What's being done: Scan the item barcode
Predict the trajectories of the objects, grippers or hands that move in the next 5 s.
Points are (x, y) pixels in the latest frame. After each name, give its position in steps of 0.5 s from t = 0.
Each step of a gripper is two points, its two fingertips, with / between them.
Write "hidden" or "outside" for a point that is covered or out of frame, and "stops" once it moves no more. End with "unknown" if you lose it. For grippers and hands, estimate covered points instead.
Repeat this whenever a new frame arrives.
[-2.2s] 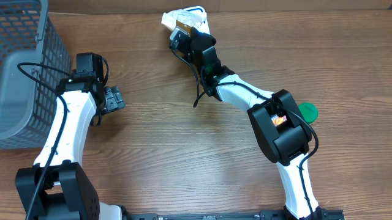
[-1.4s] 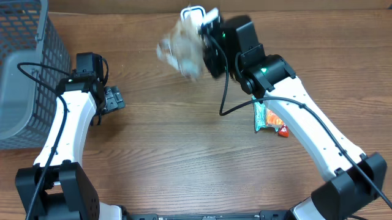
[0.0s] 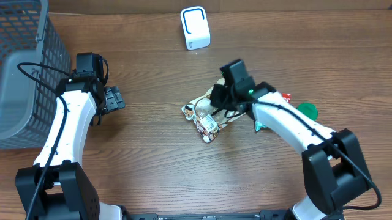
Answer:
beige snack pouch with brown label: (216, 108) (219, 108) (228, 108) stops
robot's right gripper: (210, 99)/(216, 100) (209, 130)/(212, 131) (224, 121)/(231, 122) (219, 106)/(247, 103) (219, 106)/(248, 103) (225, 90)/(257, 88) (299, 101)/(339, 100) (319, 125)/(355, 124) (303, 119)/(337, 114) (270, 127)/(302, 120) (271, 127)/(303, 119)

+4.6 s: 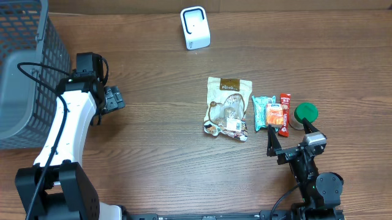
robot's left gripper: (85, 115)/(114, 104) (85, 115)/(114, 104) (85, 115)/(114, 104) (77, 109)/(108, 96) (40, 125)/(79, 104) (67, 160)/(100, 142) (40, 131)/(80, 124) (69, 122)/(104, 118) (89, 130)/(121, 123) (92, 131)/(125, 127) (92, 131)/(125, 127)

